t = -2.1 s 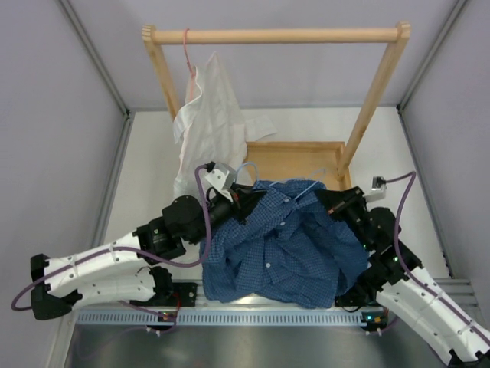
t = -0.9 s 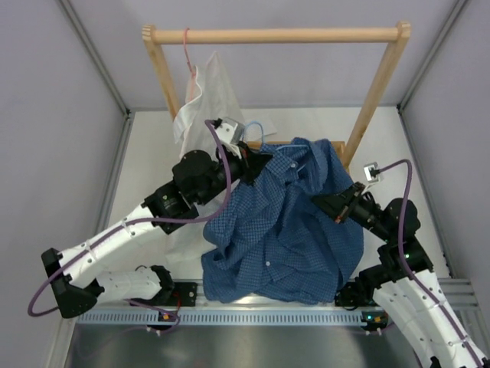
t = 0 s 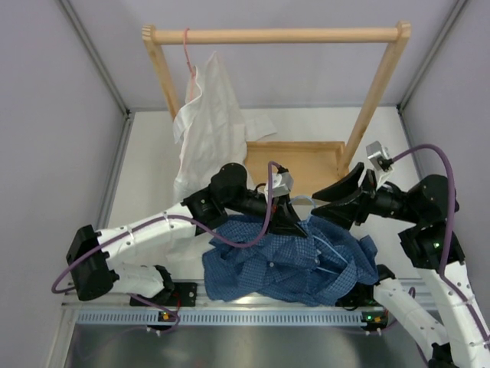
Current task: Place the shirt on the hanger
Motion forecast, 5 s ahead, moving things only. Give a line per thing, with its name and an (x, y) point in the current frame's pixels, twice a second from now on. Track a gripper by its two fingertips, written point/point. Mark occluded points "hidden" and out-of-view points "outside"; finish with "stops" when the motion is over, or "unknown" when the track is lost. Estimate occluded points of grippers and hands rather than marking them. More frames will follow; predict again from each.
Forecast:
blue checked shirt: (289, 261) (291, 257) (293, 252) (296, 247) (301, 244) (304, 242) (302, 238) (306, 237) (311, 237) (307, 248) (305, 252)
light blue hanger: (308, 240) (315, 235) (327, 227) (337, 221) (344, 217) (351, 215) (359, 215) (366, 212) (365, 204) (352, 215) (345, 222)
robot's left gripper: (308, 234)/(308, 235) (311, 233)/(311, 234) (282, 175)/(299, 200) (221, 177)/(247, 189) (220, 182)/(244, 195) (251, 188)/(268, 203) (244, 163)/(244, 163) (241, 167)/(242, 167) (275, 157)/(290, 186) (314, 187)/(308, 219) (311, 209)/(305, 226)
robot's right gripper: (313, 209)/(313, 197) (307, 211)/(307, 210) (319, 193)/(319, 193) (351, 192)/(351, 192) (363, 184)/(363, 184) (362, 179)/(362, 179) (389, 186)/(389, 186) (393, 186)/(393, 186) (389, 170)/(389, 170) (364, 192)/(364, 192) (354, 201)/(354, 201)

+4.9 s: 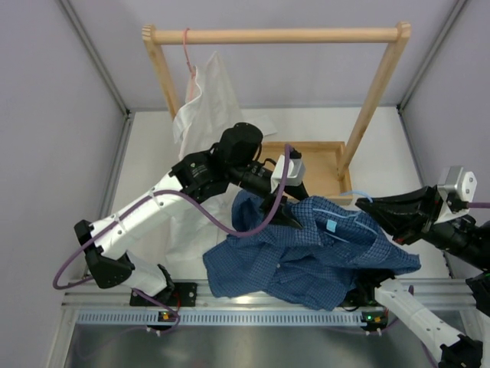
blue checked shirt: (306, 251) (302, 253) (292, 255) (293, 257) (303, 248) (326, 207) (347, 140) (313, 173) (318, 157) (315, 157) (314, 159)
light blue hanger: (345, 220) (344, 227) (329, 235) (325, 239) (338, 217) (372, 157) (402, 82) (333, 127) (350, 83) (344, 74) (335, 80)
robot's left gripper: (312, 204)/(304, 227) (309, 220)/(308, 221) (295, 227)/(295, 228) (293, 232)/(292, 233) (303, 195)/(301, 213) (255, 156)/(269, 191) (208, 193)/(227, 216) (180, 195)/(203, 213) (110, 194)/(139, 184) (102, 201)/(129, 185) (108, 197)/(136, 182)
robot's right gripper: (357, 200)/(357, 200) (352, 209)/(354, 204) (369, 265)/(384, 234) (343, 266)/(345, 255) (358, 236)/(358, 236) (386, 202)/(386, 202) (407, 113)/(407, 113) (340, 162)/(340, 162) (348, 119)/(348, 119) (345, 108)/(345, 108) (327, 110)/(341, 108)

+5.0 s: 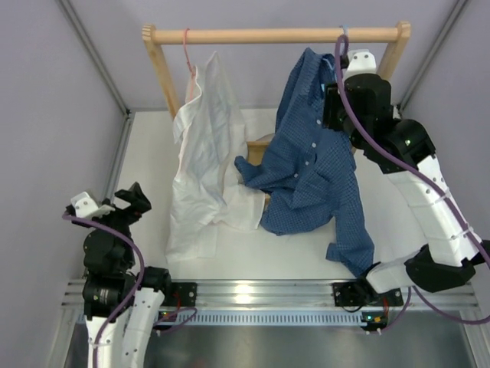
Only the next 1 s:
robot's left gripper: (108, 197)/(136, 182) (104, 200)/(133, 185) (110, 201)/(143, 193)
robot's right gripper: (326, 110)/(341, 108) (353, 153)/(389, 150) (384, 192)/(421, 194)

